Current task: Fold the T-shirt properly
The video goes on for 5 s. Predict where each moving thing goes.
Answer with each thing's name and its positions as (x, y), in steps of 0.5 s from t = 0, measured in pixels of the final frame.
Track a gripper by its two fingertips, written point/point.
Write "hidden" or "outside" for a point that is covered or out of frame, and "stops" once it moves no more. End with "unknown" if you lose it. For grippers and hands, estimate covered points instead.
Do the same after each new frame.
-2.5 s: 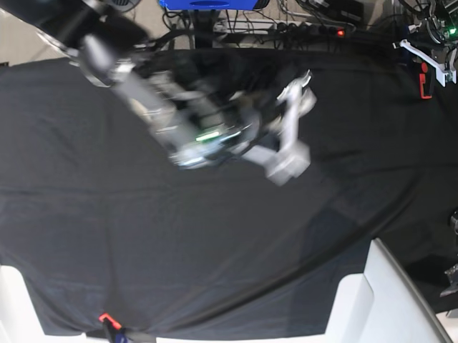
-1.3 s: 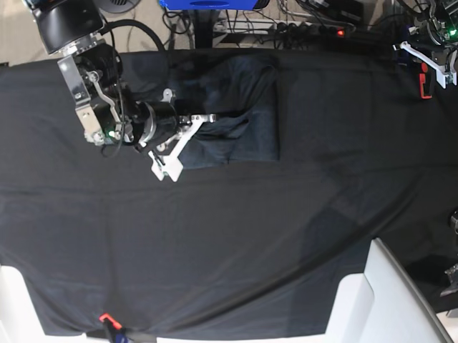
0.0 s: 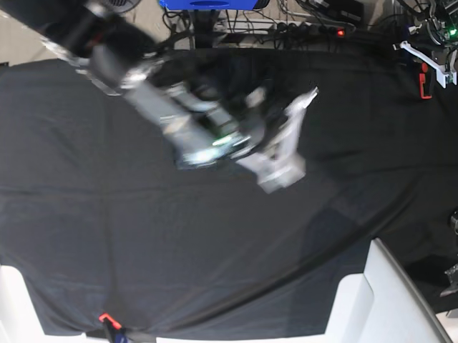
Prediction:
left gripper: (281, 100)/(285, 106) (263, 117)/(266, 121) (272, 98)/(274, 103) (281, 89)/(284, 93) (288, 84)/(291, 88) (282, 89)/(285, 93) (279, 91)/(283, 96) (288, 87)/(291, 91) (292, 76)/(295, 80) (286, 76)/(290, 81) (292, 83)/(296, 88)
right gripper: (405, 64)/(408, 69) (398, 64)/(401, 69) (397, 65)/(400, 70) (397, 65)/(399, 69) stops

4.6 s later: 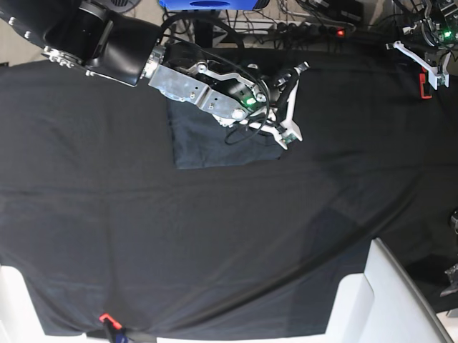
left gripper: (285, 77)/(288, 81) (274, 85)/(278, 90) (202, 90)/(204, 94) (194, 76)/(196, 80) (193, 77)/(195, 81) (197, 117)/(198, 121) (191, 134)/(192, 138) (184, 122)/(186, 127) (178, 83)/(180, 87) (187, 71)/(189, 75) (226, 54)/(229, 58)
right gripper: (398, 61)/(401, 66) (398, 62)/(401, 66) (399, 65)/(402, 70) (402, 68)/(405, 72) stops

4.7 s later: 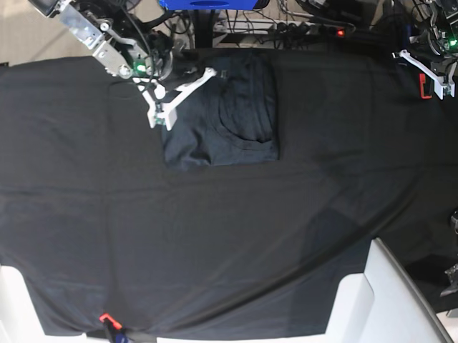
dark navy T-shirt: (219, 110) (219, 110) (219, 110) (219, 110) (219, 110) (219, 110) (219, 110) (225, 116) (235, 126) (246, 136) (232, 126)
left gripper: (197, 67)/(199, 71) (246, 45)/(249, 49) (172, 98)/(175, 102) (147, 97)/(149, 101) (137, 92)/(138, 96) (134, 87)/(135, 92) (131, 86)/(132, 90) (131, 86)/(132, 90) (132, 85)/(133, 90) (134, 85)/(134, 89) (131, 88)/(132, 93)
right gripper: (403, 69)/(406, 74) (403, 69)/(406, 74) (336, 104)/(341, 114) (279, 93)/(292, 104) (248, 94)/(264, 104) (247, 101)/(260, 109) (255, 106)/(261, 112) (261, 120)/(265, 125) (268, 139)/(271, 144) (274, 159)/(277, 163) (254, 153)/(256, 158)

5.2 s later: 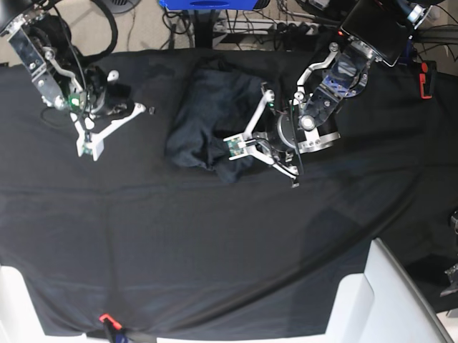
dark navy T-shirt: (224, 120) (215, 127) (204, 127) (192, 125) (192, 126) (192, 129) (192, 133) stops
left gripper: (130, 90)/(131, 94) (127, 96)/(128, 101) (119, 106)/(119, 110) (119, 104)/(122, 123) (116, 106)/(120, 125) (119, 103)/(122, 123) (119, 101)/(122, 121) (119, 101)/(122, 121) (120, 100)/(123, 120) (147, 129)/(148, 136) (182, 160)/(188, 179)
right gripper: (243, 149)/(245, 153) (213, 156)/(215, 160) (195, 154)/(196, 159) (166, 146)/(167, 150) (165, 148)/(166, 153) (169, 157)/(173, 166) (173, 171)/(182, 191) (172, 183)/(183, 218) (192, 180)/(203, 224) (283, 159)/(315, 217) (388, 77)/(394, 87)

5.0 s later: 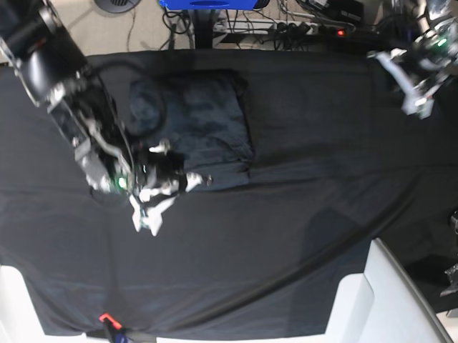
left gripper: (182, 160)/(188, 179) (165, 165)/(171, 189) (173, 175)/(185, 193) (178, 173)/(188, 188) (184, 171)/(191, 178) (179, 166)/(185, 174) (175, 161)/(180, 170) (171, 161)/(174, 167) (168, 164)/(170, 167) (165, 166)/(167, 170) (154, 170)/(156, 174)

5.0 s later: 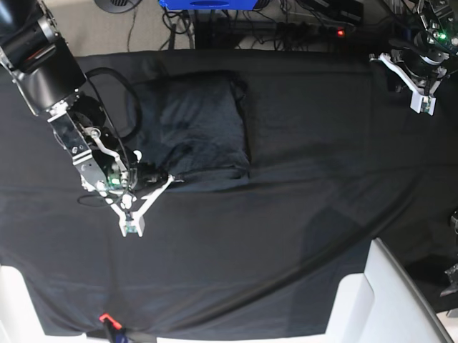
left gripper: (154, 170)/(156, 174) (179, 169)/(182, 173) (205, 169)/(208, 173) (265, 139)/(270, 145) (255, 148)/(259, 152) (254, 150)/(258, 155) (253, 159)/(256, 164) (252, 168)/(256, 172) (222, 150)/(225, 154) (148, 94)/(150, 99) (73, 39)/(75, 44)

